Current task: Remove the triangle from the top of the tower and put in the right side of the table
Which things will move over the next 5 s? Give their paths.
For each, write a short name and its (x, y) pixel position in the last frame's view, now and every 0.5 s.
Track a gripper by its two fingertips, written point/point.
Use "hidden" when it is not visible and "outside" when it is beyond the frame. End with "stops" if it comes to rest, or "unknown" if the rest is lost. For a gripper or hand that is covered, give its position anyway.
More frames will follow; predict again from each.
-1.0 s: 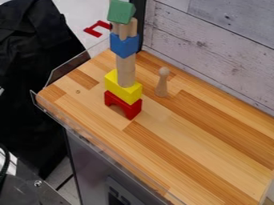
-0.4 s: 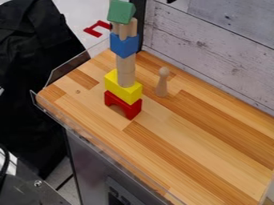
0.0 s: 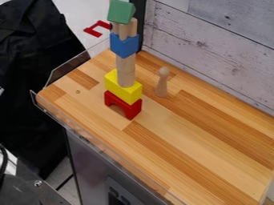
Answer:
green triangular block: (121, 12) (121, 12) (121, 12) (121, 12) (121, 12) (121, 12) (124, 12) (136, 10) (149, 8) (170, 15) (211, 52)
robot gripper: outside outside outside outside outside (101, 7)/(142, 10) (109, 9)/(135, 12) (122, 7)/(148, 10) (135, 4)/(161, 7) (156, 11)/(182, 15) (198, 47)/(223, 55)

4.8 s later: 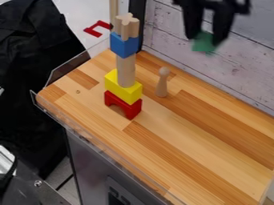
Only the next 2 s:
green triangular block: (204, 42) (222, 68) (248, 97) (243, 116) (228, 120)
robot gripper: (191, 38)/(217, 44) (209, 62)/(233, 70) (237, 90)/(260, 103) (232, 109)/(255, 123) (218, 114)/(240, 126)

